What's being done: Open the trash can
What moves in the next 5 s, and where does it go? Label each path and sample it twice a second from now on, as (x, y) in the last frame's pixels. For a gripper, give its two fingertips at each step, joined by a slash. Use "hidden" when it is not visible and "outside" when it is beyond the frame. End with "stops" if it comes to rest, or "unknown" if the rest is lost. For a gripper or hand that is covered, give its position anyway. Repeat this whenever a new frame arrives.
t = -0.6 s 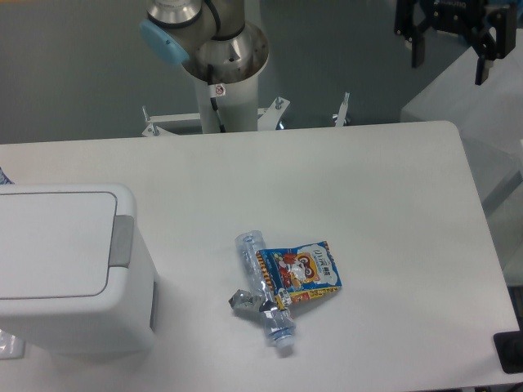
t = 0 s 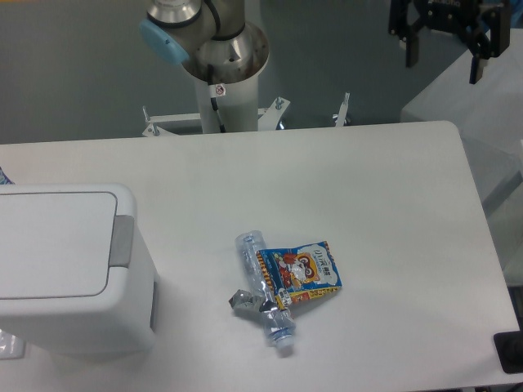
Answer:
gripper: (477, 77)/(416, 64) (439, 88)/(373, 80) (355, 135)/(287, 131) (263, 183)/(195, 182) (222, 217)/(155, 221) (205, 229)/(139, 237) (199, 235)/(135, 244) (194, 237)/(131, 246) stops

